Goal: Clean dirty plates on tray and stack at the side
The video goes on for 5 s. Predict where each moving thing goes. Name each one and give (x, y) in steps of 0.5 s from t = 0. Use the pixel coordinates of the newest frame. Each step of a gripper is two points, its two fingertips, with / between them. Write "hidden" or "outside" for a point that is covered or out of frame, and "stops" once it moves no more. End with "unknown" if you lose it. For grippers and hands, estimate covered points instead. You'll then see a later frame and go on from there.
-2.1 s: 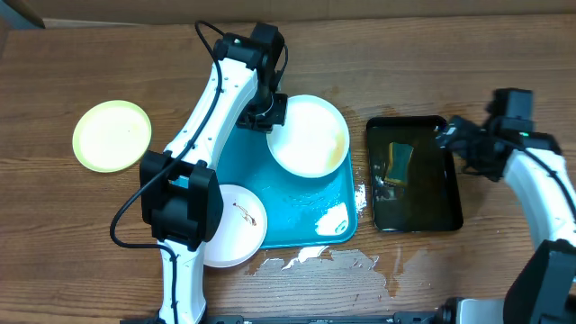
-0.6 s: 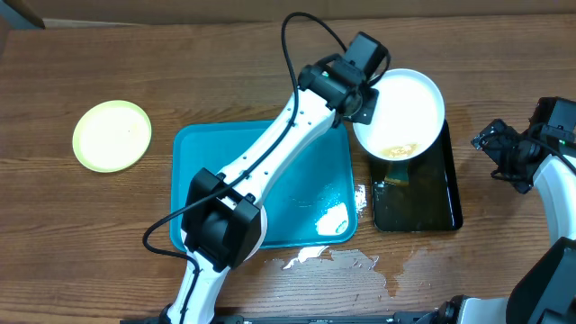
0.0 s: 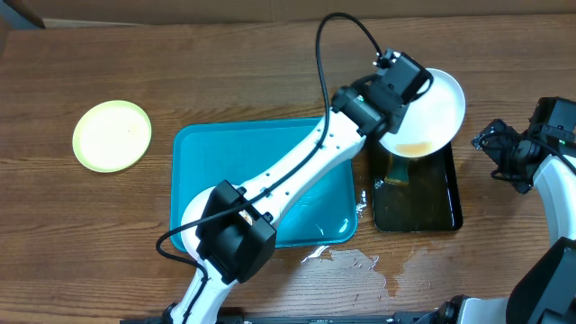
white plate with yellow residue: (420, 112) (427, 114) (433, 115) (438, 114) (443, 111) (444, 112) (440, 119) (420, 125) (297, 89) (203, 117) (110, 146)
robot's left gripper: (376, 101)/(376, 101) (394, 113)/(394, 113) (400, 113)/(400, 113) (399, 102)/(399, 102) (401, 99)/(401, 99) (407, 118)/(407, 118) (408, 115)/(408, 115) (386, 109)/(386, 109) (225, 86)/(226, 86) (85, 133)/(86, 133) (75, 177)/(83, 162)
robot's right gripper: (477, 142)/(511, 171) (477, 142)/(511, 171) (477, 142)/(511, 171) (477, 142)/(511, 171) (478, 141)/(511, 170) (512, 140)/(541, 175) (560, 161)/outside stops

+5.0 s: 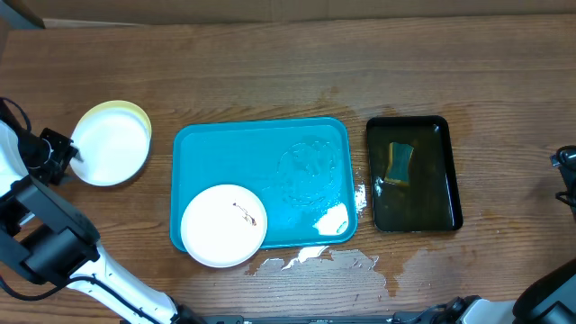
white plate with brown stain: (224, 226) (224, 226) (224, 226) (224, 226) (224, 226) (224, 226) (224, 226) (228, 222) (249, 202) (270, 182) (279, 174)
robot's left gripper: (75, 177)/(83, 162) (95, 173)/(112, 143) (183, 168)/(210, 157) (190, 217)/(221, 211) (190, 268)/(213, 255) (190, 248)/(209, 234) (172, 249)/(189, 233) (181, 255)/(191, 247) (200, 226)/(200, 226) (228, 190)/(228, 189) (237, 186)/(238, 186)

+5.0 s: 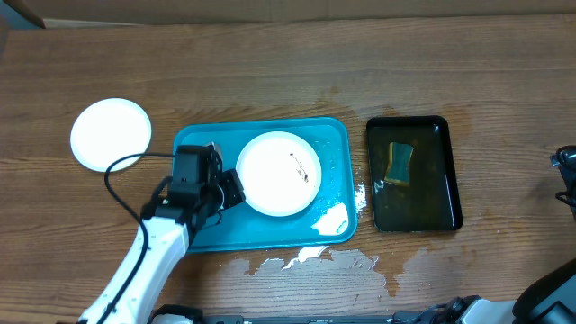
white plate with brown stain: (279, 174) (289, 169) (289, 169) (289, 169) (289, 169) (291, 169) (296, 169) stops
robot's left gripper: (237, 186)/(238, 186) (246, 171)/(248, 170) (237, 180)/(254, 176) (241, 168)/(263, 165) (245, 175)/(273, 172) (250, 169)/(281, 165) (256, 170)/(278, 168) (258, 172)/(272, 170) stops
robot's right gripper: (560, 161)/outside (560, 161)/outside (560, 161)/outside (560, 161)/outside (556, 145)/(571, 186) (462, 131)/(477, 163) (388, 161)/(429, 171) (395, 152)/(426, 158) (387, 158)/(415, 163) (385, 161)/(413, 165) (393, 163)/(411, 166)

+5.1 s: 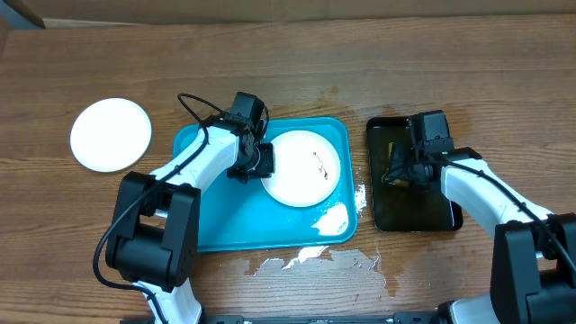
green and yellow sponge: (399, 164) (400, 170) (407, 174) (405, 171) (407, 172) (401, 170) (407, 159) (408, 158) (400, 156) (374, 157) (338, 161)
robot's right gripper: (392, 163)/(412, 166) (405, 170)/(405, 170) (397, 161)/(422, 164) (407, 162)/(409, 162) (394, 168)/(423, 171) (396, 167)/(410, 169) (410, 153)/(411, 154) (412, 152)/(412, 152) (410, 152)/(411, 152) (363, 149)/(363, 149) (319, 158)/(320, 158)

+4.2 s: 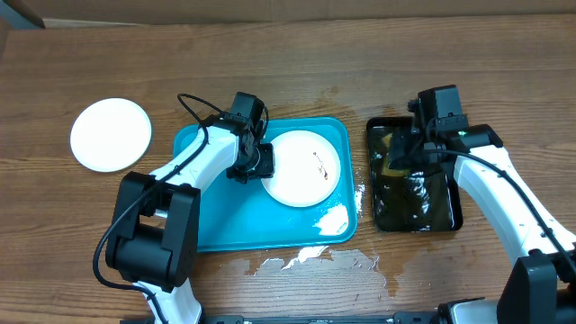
green and yellow sponge: (396, 155) (360, 159) (323, 163) (312, 167) (315, 169) (312, 168) (314, 164) (318, 160) (319, 157) (320, 149) (313, 143)
robot's right gripper: (392, 152)/(393, 152) (346, 155)/(346, 155) (309, 160)/(309, 160) (304, 168)/(329, 162) (307, 170)/(332, 163) (307, 177)/(326, 172) (325, 185)/(326, 184) (325, 181)/(325, 181) (330, 175)/(330, 175) (329, 159)/(330, 159) (324, 152)/(324, 152)

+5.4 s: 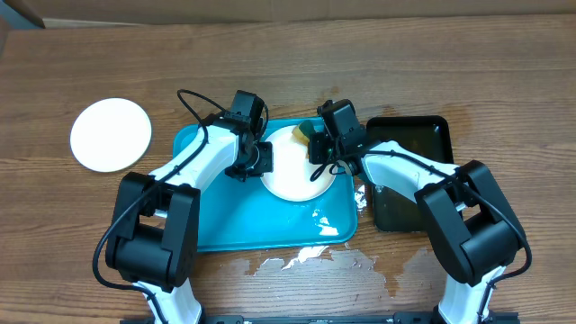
white plate with brown stain: (299, 164) (298, 165) (298, 166) (298, 167) (298, 169) (299, 170) (300, 170) (300, 170) (297, 174) (293, 181) (290, 176)
green and yellow sponge: (307, 139) (303, 137) (300, 135) (308, 135) (325, 137) (315, 144) (361, 137) (402, 165) (410, 180) stops
robot's left gripper: (260, 171)/(260, 171) (259, 171)/(260, 171) (259, 171)/(260, 171) (259, 171)/(260, 171) (259, 172)/(259, 172) (259, 172)/(260, 172) (260, 185)/(269, 184) (258, 185)/(268, 184) (259, 185)/(265, 185) (254, 182)/(254, 182) (250, 175)/(250, 175)
robot's right gripper: (315, 148)/(316, 147) (308, 149)/(308, 149) (305, 144)/(305, 144) (321, 141)/(321, 141) (332, 153)/(332, 153) (318, 155)/(318, 155) (361, 127)/(361, 127) (413, 179)/(413, 179) (402, 176)/(425, 183) (395, 155)/(437, 166) (419, 151)/(460, 170)

